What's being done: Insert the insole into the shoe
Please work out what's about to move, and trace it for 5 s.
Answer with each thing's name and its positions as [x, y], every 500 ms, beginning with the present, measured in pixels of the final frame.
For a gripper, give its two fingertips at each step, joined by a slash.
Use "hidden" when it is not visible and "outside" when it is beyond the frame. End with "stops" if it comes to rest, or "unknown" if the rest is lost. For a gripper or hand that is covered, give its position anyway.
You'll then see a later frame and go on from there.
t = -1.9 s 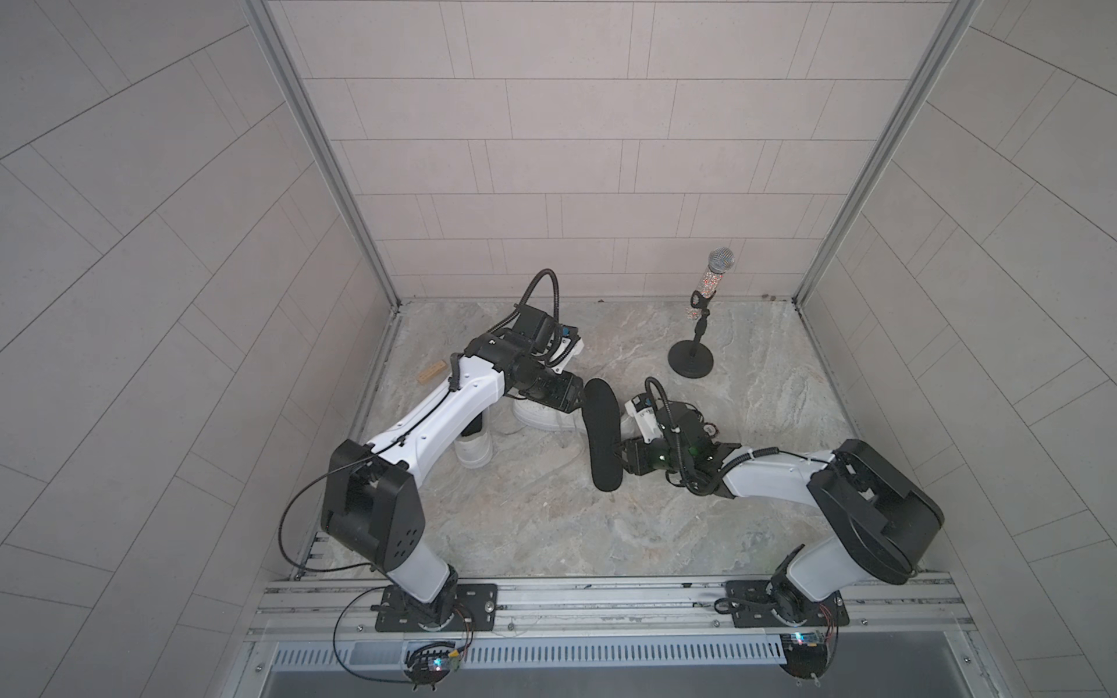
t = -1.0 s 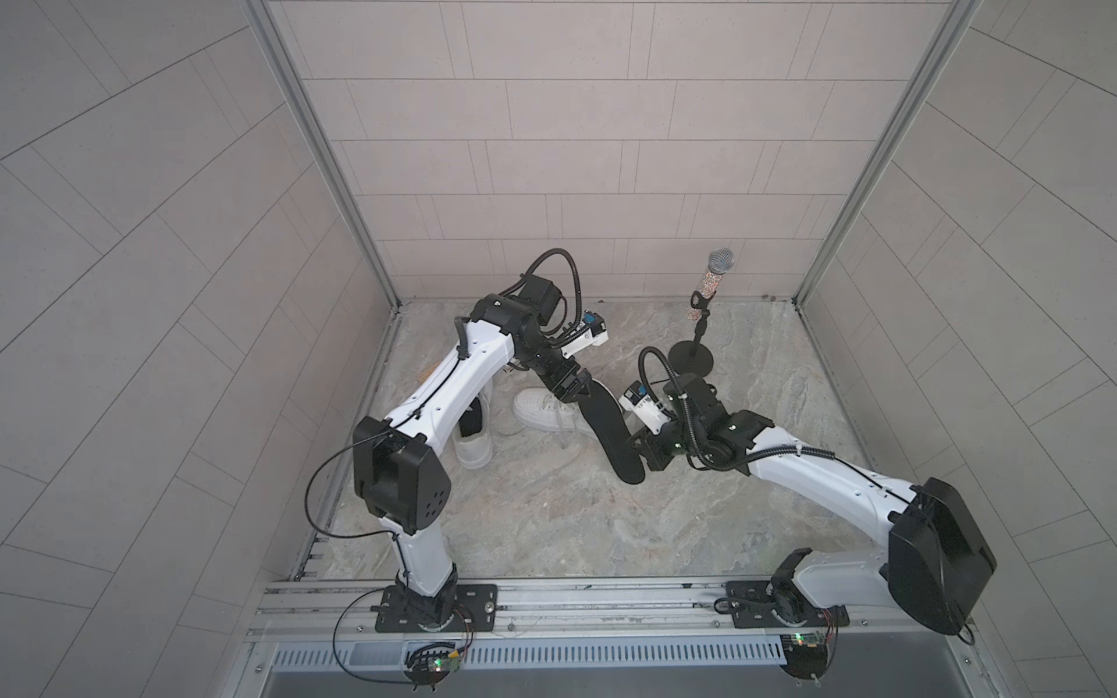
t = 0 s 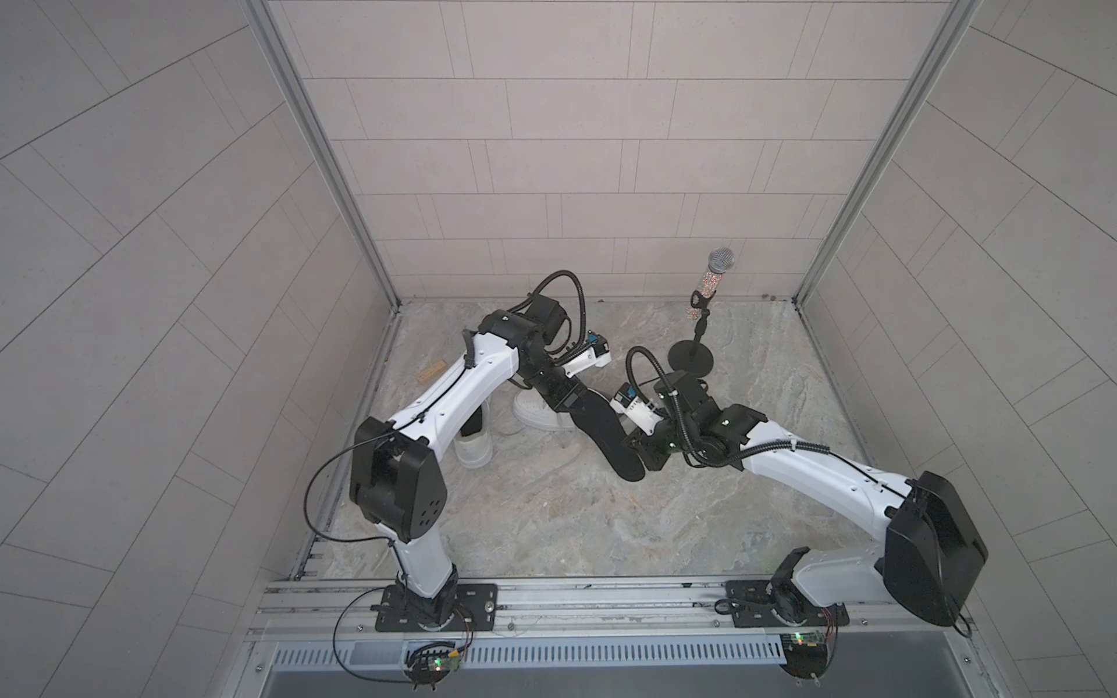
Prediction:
black insole: [607, 435] [614, 438] [613, 433] [609, 436] [604, 438] [604, 438] [604, 439] [604, 441] [620, 444] [667, 431] [673, 423]
right gripper: [628, 440]/[630, 447] [635, 436]/[637, 443] [632, 433]/[634, 440] [620, 443]/[618, 452] [611, 448]/[609, 457] [609, 447]/[607, 455] [610, 448]/[608, 456] [612, 449]/[610, 458] [626, 446]/[624, 454] [665, 425]/[666, 434] [670, 417]/[672, 426]

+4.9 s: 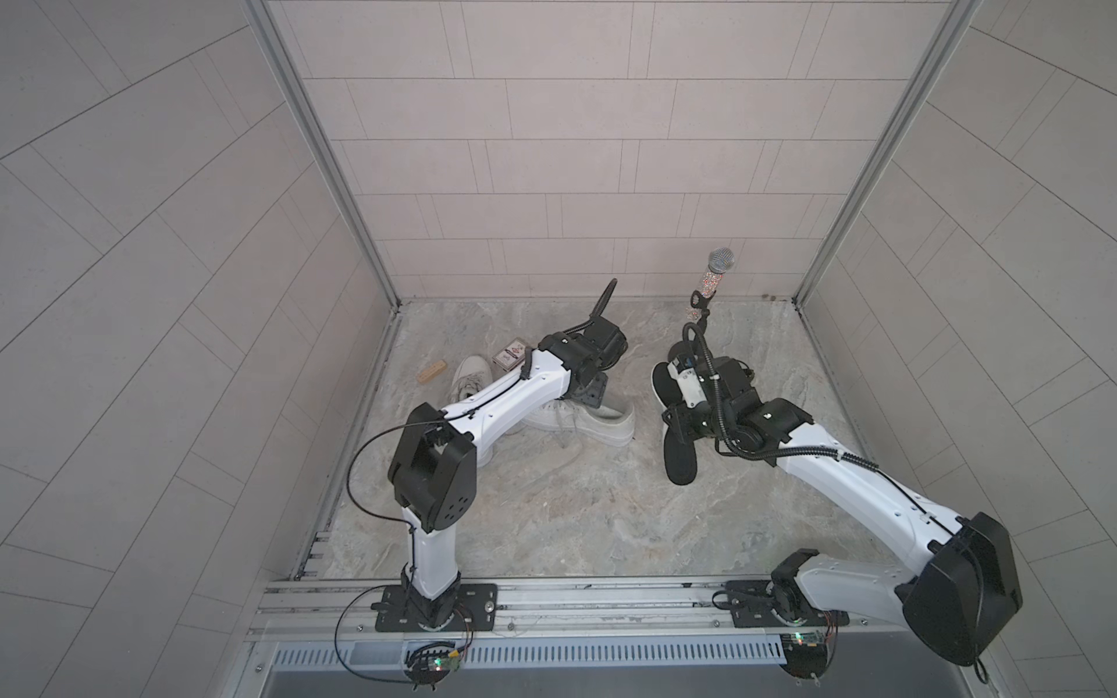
black insole: [674, 422] [672, 426] [670, 436] [661, 461] [650, 475] [649, 478] [672, 473] [675, 464] [670, 452] [680, 462] [685, 464]
white sneaker: [572, 414] [572, 414] [572, 410] [589, 426] [598, 434] [606, 433] [616, 426] [613, 428] [611, 438] stops
left gripper: [600, 394]/[590, 407] [600, 401]/[590, 412] [593, 403]/[586, 407] [596, 418]/[589, 424] [599, 426]/[592, 434] [608, 427]/[601, 436] [623, 421]/[616, 429] [620, 417]/[613, 426] stops
right gripper: [670, 417]/[672, 426] [668, 419]/[670, 428] [665, 429]/[667, 438] [654, 449]/[655, 458] [641, 460]/[643, 469] [640, 462]/[643, 470] [661, 455]/[665, 462] [661, 457]/[665, 464] [653, 459]/[656, 466] [658, 469]/[662, 476] [662, 468]/[666, 475]

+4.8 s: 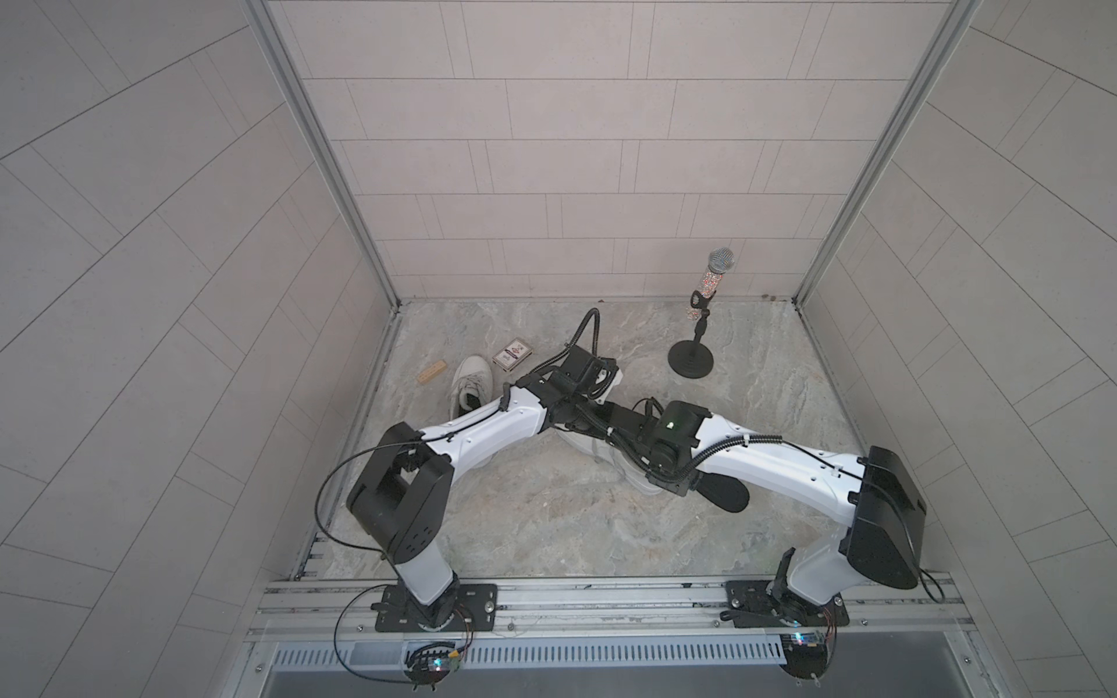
black insole: [686, 468] [684, 459] [680, 452] [668, 450] [664, 446] [657, 444] [652, 439] [648, 429] stops
left gripper: [613, 428]/[606, 435] [615, 403]/[611, 409] [621, 386]/[618, 393] [629, 393]/[622, 404] [618, 391]/[615, 397] [620, 400]/[613, 409] [620, 399]/[615, 410] [615, 389]/[608, 405] [609, 390]/[602, 406] [605, 389]/[598, 404] [603, 385]/[598, 397]
right gripper: [661, 475]/[665, 482] [663, 459]/[667, 466] [664, 446]/[667, 453] [657, 445]/[661, 452] [653, 443]/[657, 450] [646, 441]/[650, 448] [638, 441]/[643, 448] [629, 446]/[638, 454] [625, 441]/[634, 450] [625, 436]/[634, 445] [631, 432]/[638, 441]

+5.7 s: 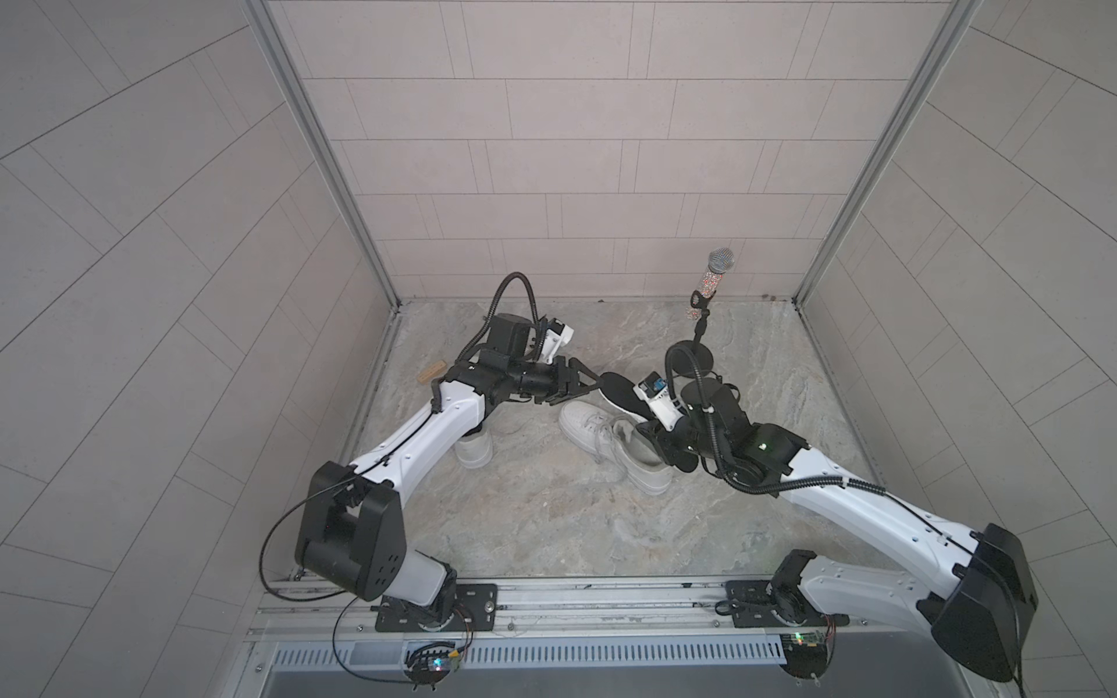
black insole: [648, 422] [666, 437] [685, 452] [697, 460] [698, 458] [694, 454] [687, 449] [678, 444] [670, 445] stops
left gripper: [600, 379]/[597, 387] [610, 399]/[606, 408] [620, 420]/[614, 429] [625, 428]/[618, 437] [620, 415]/[613, 425] [617, 413]/[610, 424] [617, 418]/[610, 429] stops
right gripper: [639, 426]/[644, 435] [657, 439]/[662, 447] [675, 453]/[680, 460] [685, 461]/[690, 468] [682, 463]/[687, 470] [676, 463]/[682, 470] [669, 461]/[674, 468] [661, 459]/[666, 466] [654, 460]/[659, 467] stops

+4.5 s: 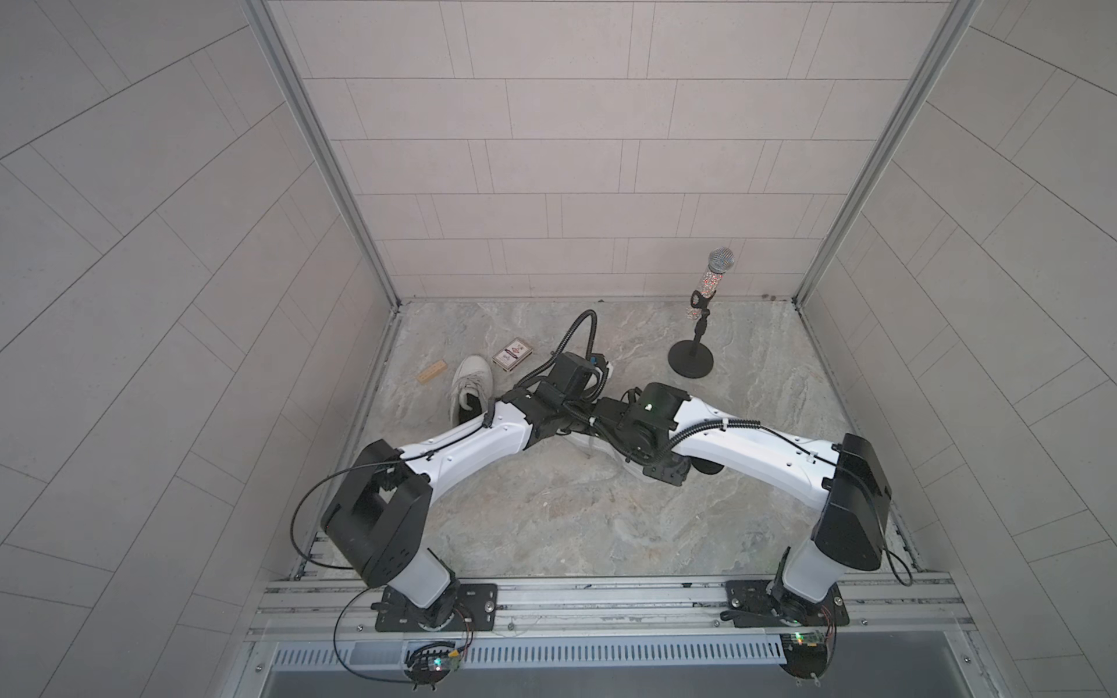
black insole: [663, 445] [665, 443] [663, 443] [654, 439] [644, 435] [642, 432] [641, 429] [639, 426] [636, 429] stops
right gripper: [649, 461]/[654, 468] [649, 457]/[654, 464] [646, 457]/[651, 464] [644, 455]/[649, 462] [642, 452]/[648, 459] [639, 444]/[645, 451] [636, 436]/[642, 443] [634, 428]/[639, 435] [630, 437]/[635, 444] [620, 435]/[625, 441] [616, 436]/[621, 443]

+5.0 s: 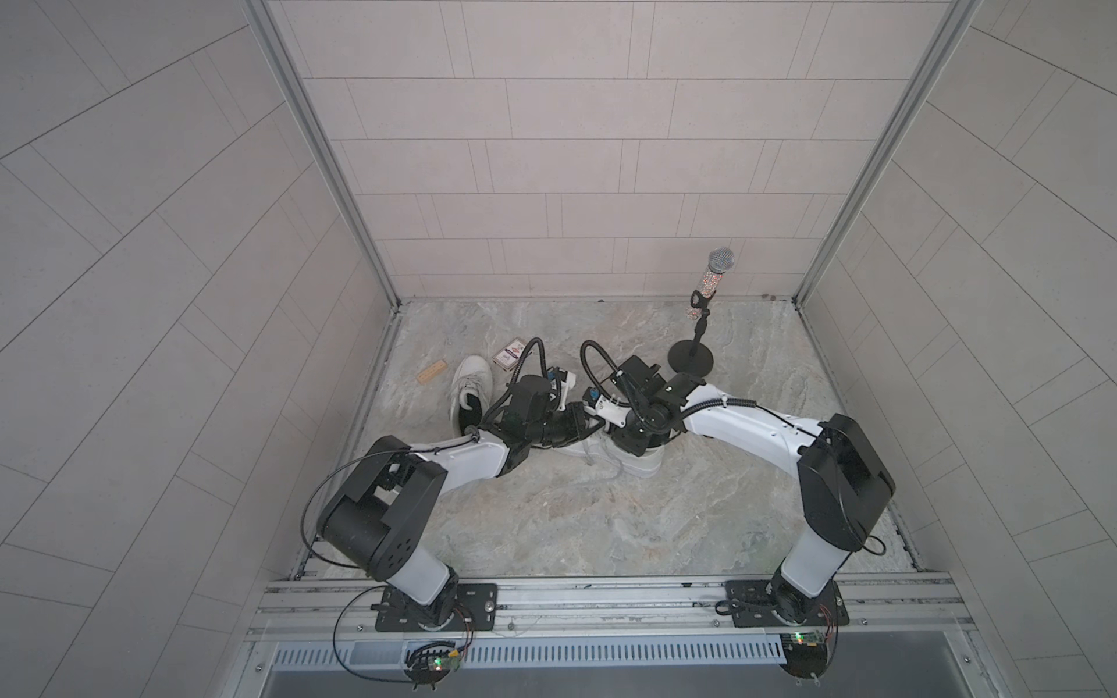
black insole: [630, 433] [628, 433] [628, 435] [629, 436] [629, 435] [630, 435] [622, 431] [616, 431] [614, 431] [609, 429] [606, 428]
right gripper: [616, 436]/[621, 443] [611, 433]/[616, 440] [628, 426]/[636, 437] [653, 415]/[663, 431] [662, 426]/[666, 441] [671, 437]/[670, 451] [665, 441]/[664, 454] [649, 438]/[647, 449] [630, 428]/[632, 438] [637, 419]/[639, 429] [623, 421]/[627, 431]

